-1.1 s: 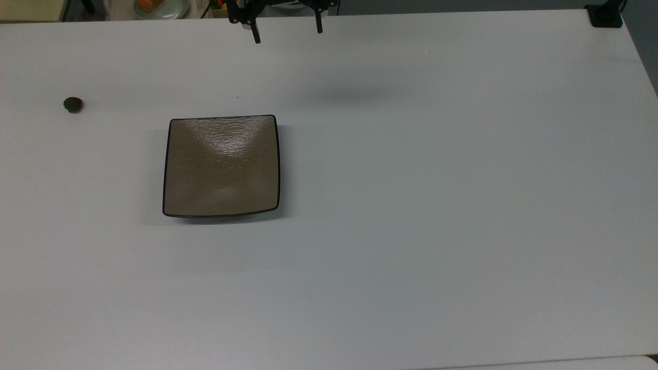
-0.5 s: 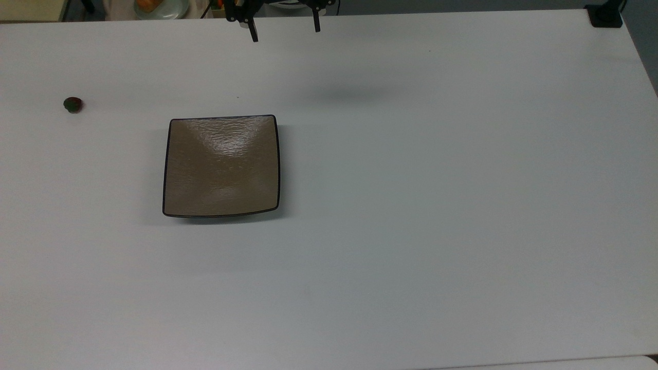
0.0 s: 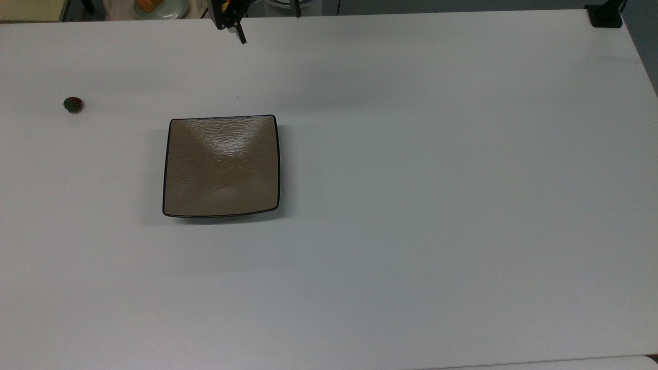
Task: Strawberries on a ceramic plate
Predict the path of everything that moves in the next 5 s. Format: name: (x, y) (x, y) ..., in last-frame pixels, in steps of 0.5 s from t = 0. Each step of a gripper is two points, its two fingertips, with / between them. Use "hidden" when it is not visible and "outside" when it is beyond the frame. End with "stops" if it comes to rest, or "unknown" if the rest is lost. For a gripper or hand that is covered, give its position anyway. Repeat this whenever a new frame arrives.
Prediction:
small red and green strawberry: (73, 105) (73, 105) (73, 105) (73, 105) (73, 105) (73, 105) (73, 105) (73, 105) (77, 104) (90, 100) (117, 103)
gripper: (245, 37)/(295, 11) (222, 32)/outside (166, 3)/outside (72, 23)/(126, 4) (32, 46)/(81, 29) (37, 83)/(82, 67) (51, 104)/(88, 90) (61, 112)/(89, 102) (71, 112)/(85, 107) (83, 104)/(97, 97) (113, 112)/(129, 105)

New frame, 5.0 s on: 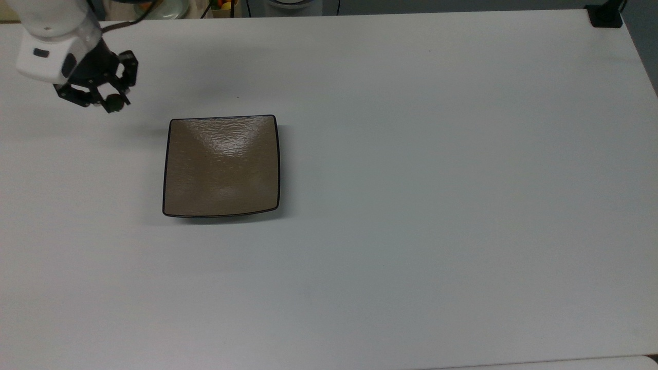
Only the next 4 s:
small red and green strawberry: (115, 103) (172, 127) (208, 157) (222, 170) stops
gripper: (111, 111)/(128, 105) (170, 133)/(187, 127) (203, 165)/(220, 161) (218, 178)/(233, 173) (199, 168)/(246, 157) (179, 71)/(233, 62) outside outside (262, 25)/(321, 19)

